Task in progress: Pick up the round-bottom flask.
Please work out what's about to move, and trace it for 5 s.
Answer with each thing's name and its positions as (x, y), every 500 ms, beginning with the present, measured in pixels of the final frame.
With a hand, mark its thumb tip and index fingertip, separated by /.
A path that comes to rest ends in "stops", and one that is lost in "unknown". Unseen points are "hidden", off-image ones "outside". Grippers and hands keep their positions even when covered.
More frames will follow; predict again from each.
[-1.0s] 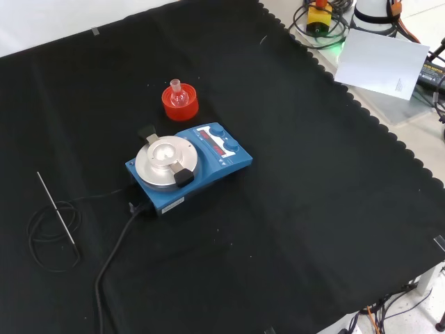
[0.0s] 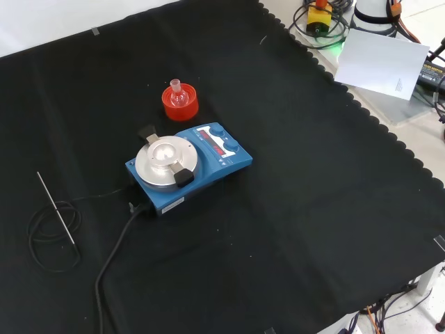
white five-fingered robot hand: outside outside outside (197, 32)/(161, 22) (201, 52)/(166, 43) (201, 66)/(166, 58) (196, 82)/(164, 74) (189, 85)/(157, 75) (186, 86)/(157, 77) (186, 88)/(160, 81) (185, 89)/(163, 83)

